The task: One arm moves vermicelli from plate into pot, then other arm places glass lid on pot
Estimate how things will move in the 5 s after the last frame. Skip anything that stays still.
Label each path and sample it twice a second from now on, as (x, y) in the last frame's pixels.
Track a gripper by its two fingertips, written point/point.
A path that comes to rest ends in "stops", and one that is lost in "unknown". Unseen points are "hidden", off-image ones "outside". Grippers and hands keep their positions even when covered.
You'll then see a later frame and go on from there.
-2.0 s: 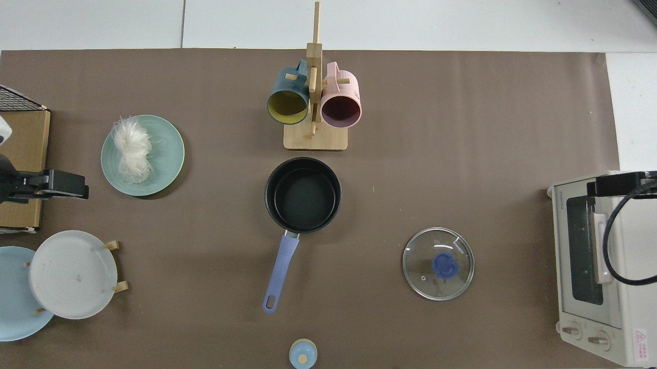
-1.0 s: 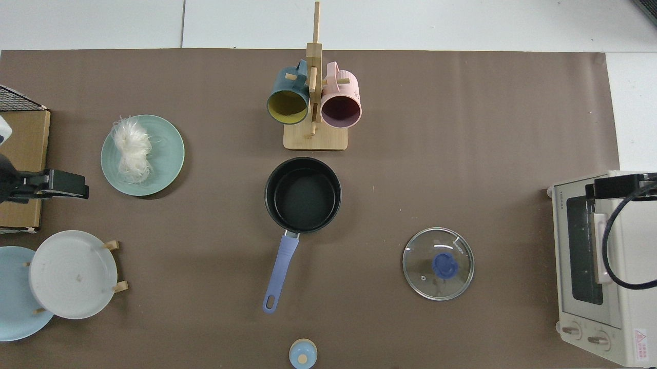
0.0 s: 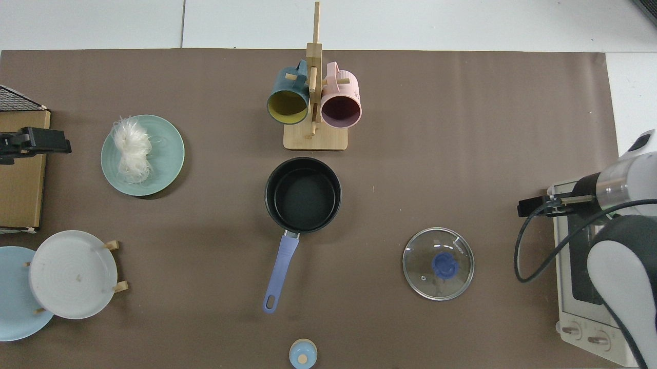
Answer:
white vermicelli bundle: (132, 150) (132, 150) (132, 150) (131, 149) (133, 147) (177, 158) (273, 193) (302, 200) stops
glass lid with blue knob: (438, 263) (438, 263) (438, 263) (438, 263) (438, 263) (438, 263) (438, 263) (440, 262) (448, 250) (454, 243) (413, 230)
robot's left gripper: (66, 148)/(13, 158) (107, 130)/(64, 143) (137, 135)/(100, 149) (152, 146)/(124, 156) (144, 139)/(127, 143) (200, 155)/(180, 158) (293, 184)/(275, 186) (317, 191)/(301, 192) (320, 192)/(291, 194) (254, 164)/(209, 167) (136, 163)/(81, 165)
robot's right gripper: (571, 210)/(525, 212) (518, 230)/(475, 231) (479, 257)/(438, 256) (475, 266)/(436, 264) (472, 267)/(434, 264) (462, 265)/(424, 264) (460, 266)/(423, 265) (452, 265)/(428, 264) (454, 252)/(436, 251) (471, 245)/(452, 245) (426, 233)/(406, 231)

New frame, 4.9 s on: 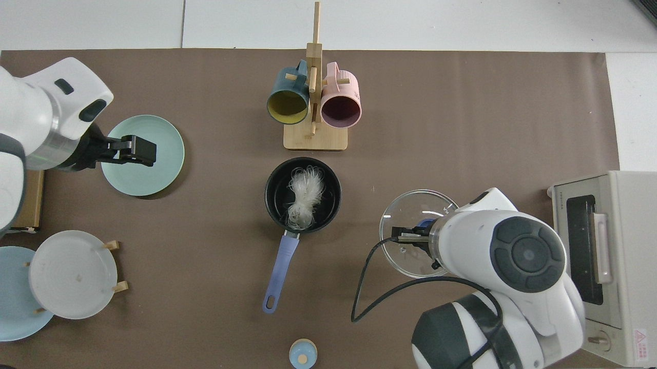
glass lid with blue knob: (422, 234) (370, 215) hidden hidden hidden (301, 193) stops
robot's left gripper: (150, 160)/(96, 162) (112, 163)/(57, 168) (123, 162)/(70, 167) (123, 161)/(70, 167) (123, 161)/(69, 167) (121, 161)/(68, 167) stops
robot's right gripper: (435, 238)/(415, 235) (383, 218)/(362, 214) (322, 205)/(303, 199) (315, 198)/(298, 192) (312, 199)/(295, 193) (311, 198)/(294, 192) (311, 197)/(294, 191) (312, 201)/(296, 194) (321, 202)/(288, 188) (346, 182)/(303, 167) (453, 191)/(406, 182)

